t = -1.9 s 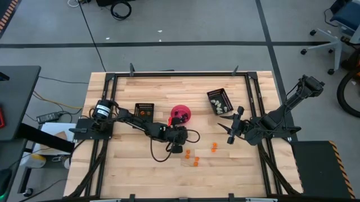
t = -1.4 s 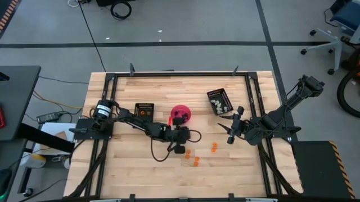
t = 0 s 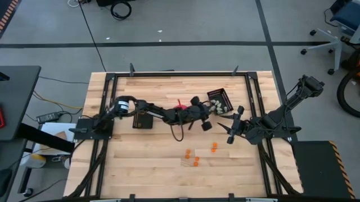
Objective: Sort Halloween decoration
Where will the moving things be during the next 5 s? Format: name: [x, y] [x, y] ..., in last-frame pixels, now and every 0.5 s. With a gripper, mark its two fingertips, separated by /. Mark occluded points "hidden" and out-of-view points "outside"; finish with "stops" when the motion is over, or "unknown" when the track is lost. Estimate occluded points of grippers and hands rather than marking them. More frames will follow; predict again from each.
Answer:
small white skull: [213, 108] [219, 105] stops
robot's left gripper: [212, 109]/[213, 111] [218, 105]/[219, 107] [219, 108]/[221, 113] [219, 134]/[219, 140] [218, 143]/[218, 148] [219, 140]/[220, 150] [219, 143]/[219, 153] [218, 148]/[218, 152] [216, 149]/[216, 151] [210, 147]/[210, 149] [194, 144]/[194, 147]

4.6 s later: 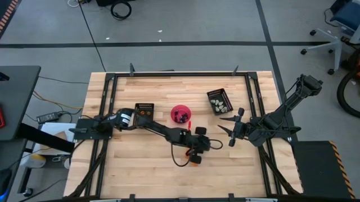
robot's left gripper: [208, 146]/[207, 148] [191, 145]/[191, 147] [177, 140]/[177, 143] [164, 133]/[164, 135] [155, 124]/[155, 127] [140, 120]/[140, 123] [140, 120]/[140, 125] [139, 114]/[140, 119] [166, 121]/[166, 126] [185, 141]/[184, 147] [184, 140]/[183, 146]

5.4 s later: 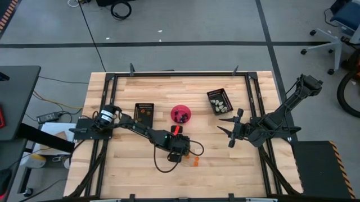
robot's left gripper: [183, 140]/[182, 145] [176, 139]/[176, 144] [175, 141]/[175, 146] [174, 141]/[174, 146] [173, 142]/[173, 145] [173, 141]/[172, 143] [167, 135]/[167, 137] [168, 129]/[168, 131] [174, 134]/[175, 136] [173, 132]/[174, 135] [172, 130]/[173, 133]

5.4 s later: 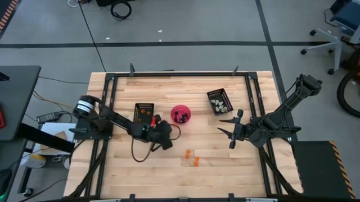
small orange pumpkin: hidden [173, 126] [176, 125] hidden hidden hidden hidden hidden hidden [141, 115] [141, 115]
robot's left gripper: [171, 127]/[172, 130] [173, 125]/[175, 129] [175, 124]/[178, 130] [175, 125]/[178, 131] [176, 127]/[178, 131] [174, 131]/[175, 133] [172, 131]/[173, 133] [158, 122]/[159, 124] [147, 117]/[148, 119] [156, 119]/[159, 125] [186, 144]/[186, 151]

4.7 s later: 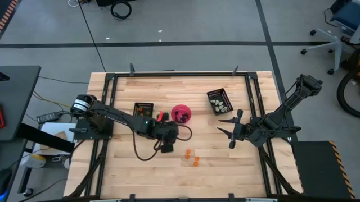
small orange pumpkin: [188, 151] hidden hidden hidden hidden hidden hidden hidden [152, 93] hidden hidden
small orange pumpkin: [187, 157] [187, 157] hidden hidden hidden hidden hidden [181, 148] stops
robot's left gripper: [173, 129]/[174, 135] [190, 148]/[191, 155] [191, 150]/[191, 157] [189, 151]/[189, 156] [189, 152]/[189, 154] [185, 146]/[185, 147] [168, 131]/[169, 132] [150, 119]/[151, 120] [155, 113]/[156, 115] [161, 100]/[162, 101] [156, 91]/[160, 95]

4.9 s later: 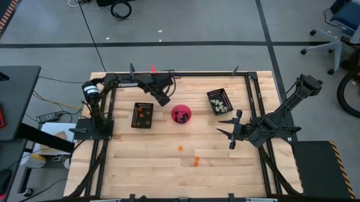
robot's left gripper: [157, 92]/[160, 95] [152, 88]/[157, 93] [150, 88]/[155, 92] [150, 91]/[154, 95] [153, 94]/[154, 95] [153, 94]/[153, 95] [153, 93]/[154, 94] [145, 103]/[146, 104] [148, 111]/[148, 112] [168, 126]/[168, 128] [186, 148]/[185, 153]

